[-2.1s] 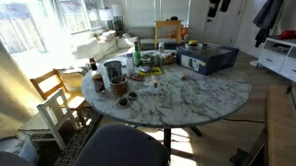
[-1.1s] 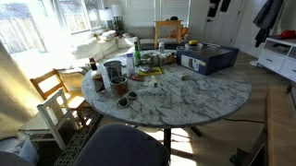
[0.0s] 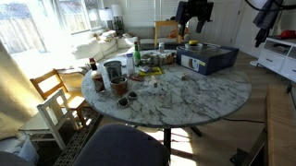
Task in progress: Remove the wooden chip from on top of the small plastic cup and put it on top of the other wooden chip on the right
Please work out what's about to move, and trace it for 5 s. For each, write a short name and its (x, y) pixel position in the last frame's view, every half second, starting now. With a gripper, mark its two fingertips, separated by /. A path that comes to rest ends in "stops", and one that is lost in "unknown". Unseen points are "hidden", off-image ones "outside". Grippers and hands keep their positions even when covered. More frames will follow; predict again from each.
light wooden block: (154, 82) (154, 82) (154, 82) (154, 82) (154, 82) (154, 82) (153, 82) (153, 82) (154, 79) (161, 71) (170, 64)
gripper: (197, 33)/(182, 36) (180, 57)/(162, 60) (174, 62)/(155, 65) (175, 62)/(157, 64) (175, 65)/(157, 67) (171, 71)/(153, 72) (165, 75)/(148, 76) (156, 81)/(146, 81) (154, 81)/(150, 82) (158, 72)/(154, 73) (179, 59)/(175, 59)

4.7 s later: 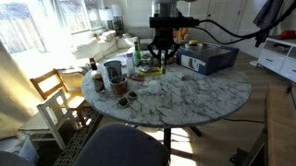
light wooden block: (163, 68) (173, 62) (183, 56) (192, 51) (190, 56) (188, 61) (186, 67) (184, 71) stops
gripper: (164, 67)/(161, 67) (186, 55)/(182, 55) (195, 52)/(191, 51) (194, 52)/(191, 51) (196, 58)/(192, 58) (192, 63)/(189, 63) (187, 67)/(184, 67) (185, 72)/(182, 71) stops

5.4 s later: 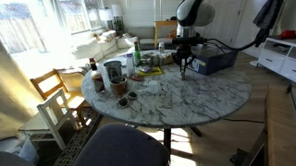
gripper: (184, 72)/(181, 72) (184, 72)/(182, 72) (185, 72)/(182, 71) (185, 72)/(182, 72) (185, 72)/(182, 72) (185, 72)/(182, 72) (185, 72)/(182, 72) (187, 72)/(181, 72) (190, 70)/(176, 70) (186, 66)/(171, 65) (191, 57)/(177, 58)

